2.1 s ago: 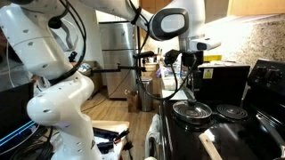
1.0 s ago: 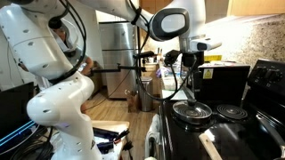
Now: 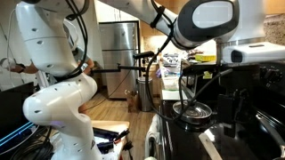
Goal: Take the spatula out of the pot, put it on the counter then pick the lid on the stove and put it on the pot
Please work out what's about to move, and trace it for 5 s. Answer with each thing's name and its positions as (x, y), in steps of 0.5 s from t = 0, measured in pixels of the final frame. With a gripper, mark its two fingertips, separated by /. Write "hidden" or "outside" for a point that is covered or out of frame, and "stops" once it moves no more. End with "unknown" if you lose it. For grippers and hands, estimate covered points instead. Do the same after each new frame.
wooden spatula: (213, 151) (213, 151) (213, 151) (213, 151) (213, 151) (213, 151) (218, 153) (223, 154) (231, 152) (246, 138) (251, 118)
gripper: (230, 136)/(243, 123) (233, 129)/(247, 116) (206, 129)/(226, 121) (190, 138)/(214, 133) (191, 141)/(216, 137) (198, 150)/(224, 144) (203, 153)/(221, 148) (207, 153)/(215, 151) (215, 148)/(222, 146) (214, 122)/(220, 120) (211, 101)/(213, 99)

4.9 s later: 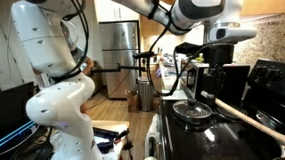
wooden spatula: (252, 122) (250, 109) (251, 101) (246, 101) (227, 93) (211, 88) (203, 84) (195, 82) (187, 81) (189, 81) (184, 81)
gripper: (211, 106)/(214, 104) (212, 100)/(213, 98) (222, 97)/(220, 94) (206, 100)/(203, 96) (201, 96)/(196, 92) (194, 93)/(189, 90) (194, 93)/(188, 90) (191, 91)/(185, 90) (186, 93)/(180, 92) (188, 88)/(182, 86) (184, 93)/(178, 92)

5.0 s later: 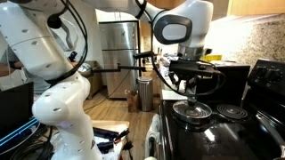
wooden spatula: (184, 81) (181, 81) (179, 81) (176, 80) (174, 80) (171, 82) (168, 83) (166, 85) (166, 88) (167, 90) (168, 92)
gripper: (184, 93)/(178, 92) (183, 94)/(177, 93) (182, 91)/(177, 91) (180, 87)/(176, 87) (180, 87)/(176, 87) (177, 86)/(174, 86) (174, 89)/(171, 89) (174, 90)/(171, 90) (171, 92)/(168, 91) (172, 96)/(169, 96) (176, 95)/(173, 95)

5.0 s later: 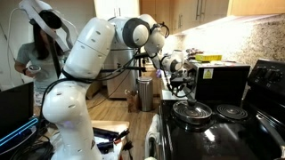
gripper: (176, 95)/(173, 95) (176, 97)/(172, 97) (178, 97)/(169, 97) (183, 88)/(172, 88) (177, 83)/(166, 82) (179, 82)/(166, 79) (184, 85)/(170, 83) (191, 93)/(177, 89) (191, 96)/(176, 92) (190, 98)/(178, 93) (189, 101)/(180, 96)

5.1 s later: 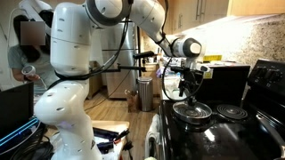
gripper: (190, 102)/(181, 97) (195, 103)/(188, 98) (193, 104)/(188, 99) (194, 103)/(191, 98) (191, 105)/(190, 100) (189, 104)/(188, 102) (189, 104)/(188, 102) (190, 99)/(189, 98) (190, 96)/(189, 94) (191, 98)/(191, 94) (192, 100)/(193, 95)

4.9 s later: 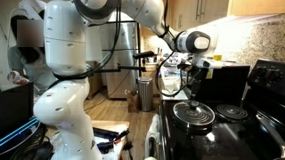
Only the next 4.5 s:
glass lid with metal rim: (194, 115) (194, 115) (194, 115) (194, 115) (194, 115) (193, 115) (193, 114) (196, 112) (200, 113) (209, 120)
gripper: (192, 100)/(193, 95) (191, 102)/(192, 96) (190, 106)/(192, 99) (191, 108)/(192, 101) (191, 108)/(191, 103) (190, 109)/(190, 104) (189, 106)/(189, 102) (192, 99)/(192, 97) (195, 98)/(196, 95) (197, 102)/(198, 99)

